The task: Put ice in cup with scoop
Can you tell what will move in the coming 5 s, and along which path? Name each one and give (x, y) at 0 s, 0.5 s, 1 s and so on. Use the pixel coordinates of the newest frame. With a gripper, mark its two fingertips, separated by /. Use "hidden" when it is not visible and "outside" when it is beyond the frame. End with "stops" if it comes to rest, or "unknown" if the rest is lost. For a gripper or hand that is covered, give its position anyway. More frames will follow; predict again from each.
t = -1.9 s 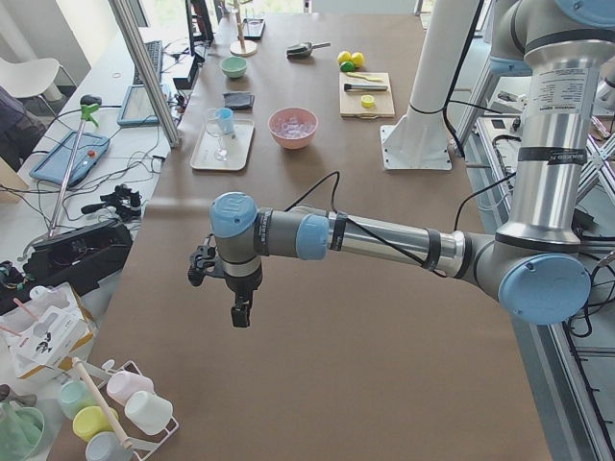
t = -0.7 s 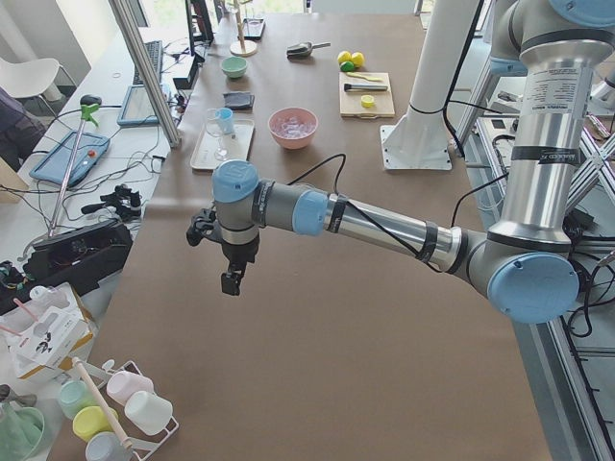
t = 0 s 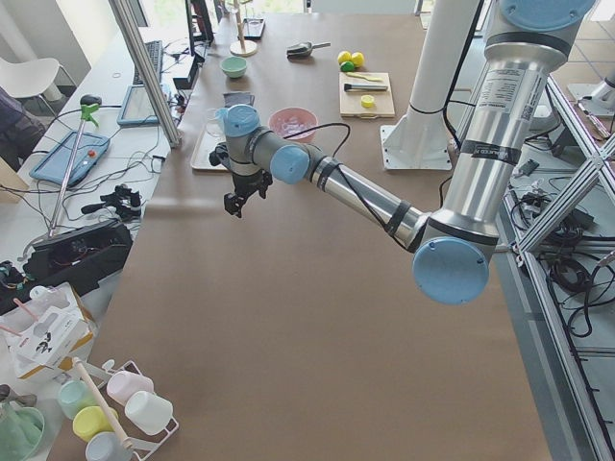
metal scoop: (304, 49) (304, 49) (304, 49) (304, 49) (304, 49) (304, 49) (304, 49) (304, 49) (304, 49) (304, 49) (293, 37)
left gripper: (234, 215)/(263, 197) (256, 204)/(282, 191) (278, 193)/(300, 185) (286, 181)/(307, 176) (286, 169)/(306, 164) (285, 158)/(303, 155) (280, 156)/(299, 152) (279, 155)/(296, 151) (281, 155)/(298, 151) stops
right gripper: outside outside (313, 20)/(314, 16) (314, 26)/(315, 22) (316, 35)/(317, 31) (318, 43)/(319, 38) (320, 47)/(321, 43) (322, 50)/(323, 45) (324, 50)/(325, 46) (325, 50)/(326, 46) (314, 34)/(315, 31)

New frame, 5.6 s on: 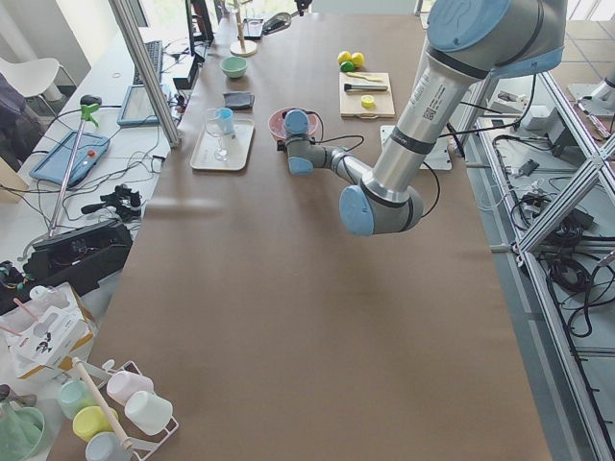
metal scoop: (280, 22) (281, 32) (285, 43) (289, 56) (294, 69) (297, 79) (296, 85) (296, 91) (296, 96) (296, 102) (296, 106)
right gripper: (301, 15)/(303, 12) (297, 21)/(300, 20) (295, 29)/(300, 29) (298, 37)/(303, 37) (300, 46)/(306, 46) (300, 55)/(306, 55) (297, 65)/(303, 65) (294, 75)/(300, 75) (294, 82)/(300, 82) (294, 90)/(300, 90) (295, 93)/(300, 93)

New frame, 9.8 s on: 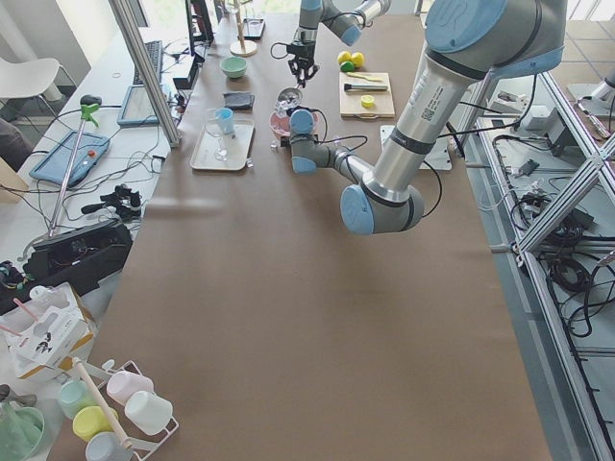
metal scoop: (289, 100) (277, 92) (265, 85) (247, 86) (233, 88) (232, 89) (231, 90) (232, 90) (234, 90) (235, 90) (245, 74)
left gripper: (288, 145)/(304, 143) (288, 146)/(304, 144) (288, 146)/(304, 144) (288, 147)/(304, 145) (283, 152)/(300, 150) (266, 169)/(282, 164) (249, 185)/(264, 178) (245, 223)/(257, 215) (248, 275)/(255, 266) (251, 326)/(254, 317) (262, 351)/(264, 341)
right gripper: (299, 85)/(305, 86) (292, 79)/(296, 81) (283, 74)/(287, 76) (266, 75)/(270, 77) (253, 75)/(258, 77) (251, 74)/(256, 75) (249, 72)/(254, 74) (248, 70)/(253, 71) (249, 67)/(253, 69) (249, 64)/(254, 66) (260, 52)/(265, 54)

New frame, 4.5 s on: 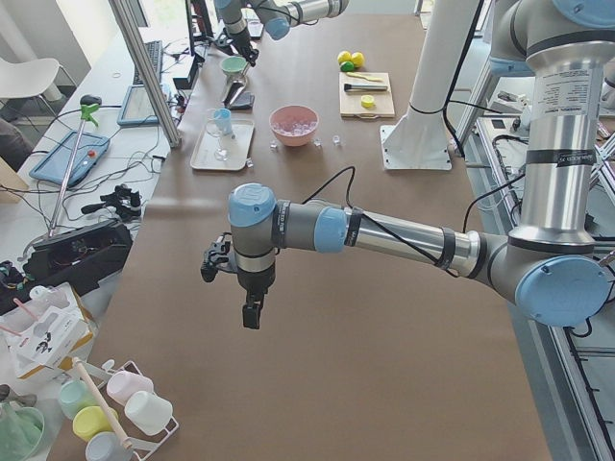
metal scoop: (235, 90) (245, 73) (255, 57) (271, 43) (289, 34) (300, 33) (303, 37) stops
left gripper: (251, 328)/(254, 319) (262, 352)/(265, 342) (274, 376)/(276, 365) (278, 374)/(281, 364) (276, 356)/(282, 349) (275, 343)/(282, 336) (274, 341)/(282, 334) (274, 339)/(281, 333) (273, 338)/(281, 331) stops
right gripper: (249, 64)/(254, 66) (261, 52)/(265, 53) (272, 39)/(277, 41) (290, 29)/(294, 31) (309, 25)/(312, 27) (319, 30)/(321, 32) (321, 32)/(321, 36) (321, 31)/(321, 34) (321, 22)/(321, 26) (322, 13)/(322, 17) (322, 7)/(322, 11)

